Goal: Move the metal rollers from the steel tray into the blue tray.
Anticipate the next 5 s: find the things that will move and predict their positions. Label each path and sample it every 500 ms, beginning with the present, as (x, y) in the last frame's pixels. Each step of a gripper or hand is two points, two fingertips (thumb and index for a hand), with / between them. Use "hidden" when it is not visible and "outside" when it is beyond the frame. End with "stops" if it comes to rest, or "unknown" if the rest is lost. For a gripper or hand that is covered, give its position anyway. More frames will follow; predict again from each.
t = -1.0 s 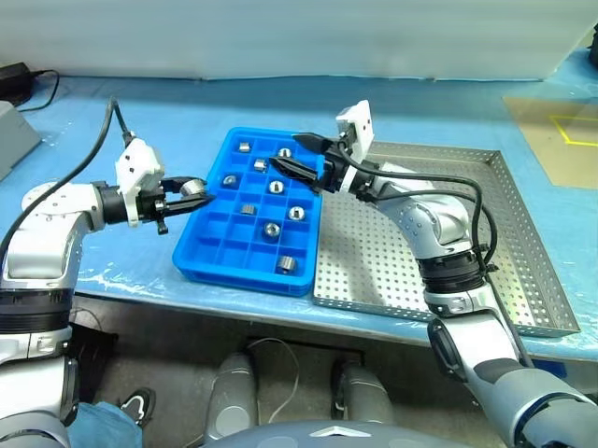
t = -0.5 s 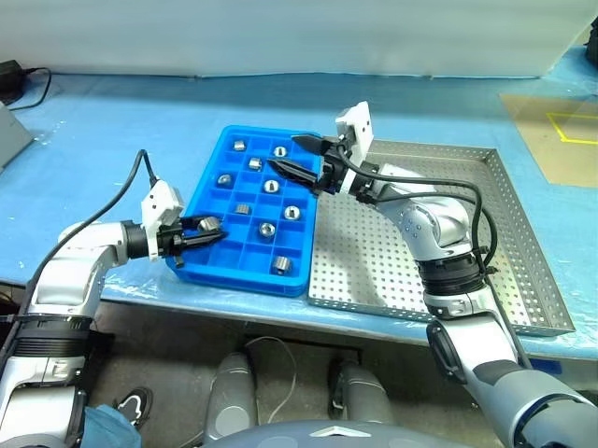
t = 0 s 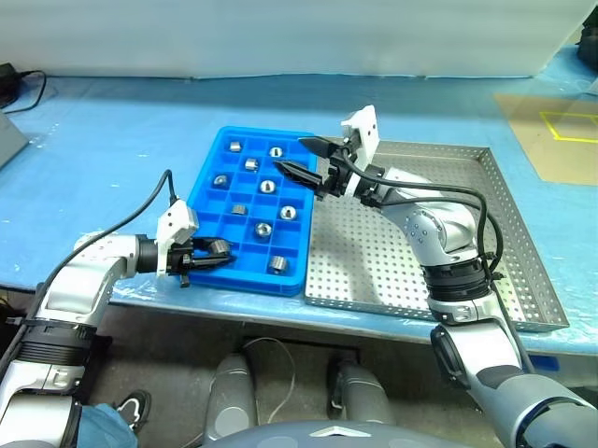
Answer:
metal roller: (219, 247) (225, 259) (218, 259) hidden hidden hidden (214, 265) (218, 262) (213, 262) stops
metal roller: hidden hidden hidden (387, 181) (363, 174) (349, 171) (377, 177) (390, 180) hidden hidden hidden
left gripper: (230, 243)/(235, 258) (235, 228)/(242, 252) (297, 152)/(312, 170) (344, 161)/(360, 164) (355, 162)/(367, 167) (317, 139)/(331, 155) (302, 150)/(310, 175) (298, 177)/(304, 203) (297, 192)/(303, 217) (295, 201)/(299, 228) (283, 200)/(288, 227)
right gripper: (273, 162)/(298, 139) (277, 161)/(302, 138) (306, 140)/(337, 121) (356, 122)/(397, 109) (386, 127)/(433, 118) (375, 128)/(419, 122) (360, 127)/(393, 125) (368, 149)/(397, 146) (369, 161)/(397, 158) (367, 166)/(393, 163) (353, 170)/(371, 168)
human hand on the left: outside outside outside outside (2, 233)/(39, 189) outside (2, 247)/(5, 229) (27, 268)/(38, 245) (27, 297)/(35, 274) (25, 300)/(35, 276) (14, 304)/(23, 282)

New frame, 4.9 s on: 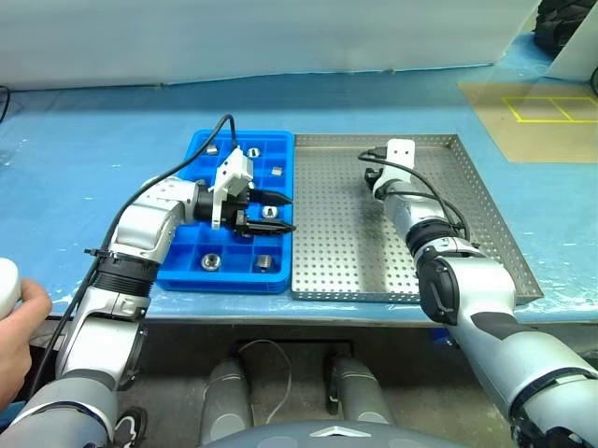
metal roller: (210, 262) (216, 260) (222, 257) (227, 253) (228, 251) (228, 251) (228, 251) (228, 251) (226, 252) (223, 254) (221, 255)
metal roller: hidden hidden (216, 161) (219, 193) (219, 206) (225, 203) (211, 187) (204, 220) (205, 222) (204, 225) hidden
left gripper: (292, 201)/(296, 228) (247, 198)/(254, 224) (201, 195)/(212, 220) (176, 206)/(189, 230) (179, 217)/(192, 242) (182, 223)/(195, 246) (180, 224)/(194, 245) (182, 219)/(195, 243) (214, 202)/(225, 222) (248, 182)/(258, 201) (260, 181)/(270, 200)
right gripper: (367, 171)/(386, 169) (296, 167)/(313, 162) (226, 164)/(240, 155) (202, 198)/(215, 186) (204, 212)/(215, 200) (211, 208)/(222, 197) (192, 191)/(206, 180) (175, 203)/(195, 183) (267, 180)/(290, 160) (361, 176)/(386, 160) (377, 177)/(405, 169)

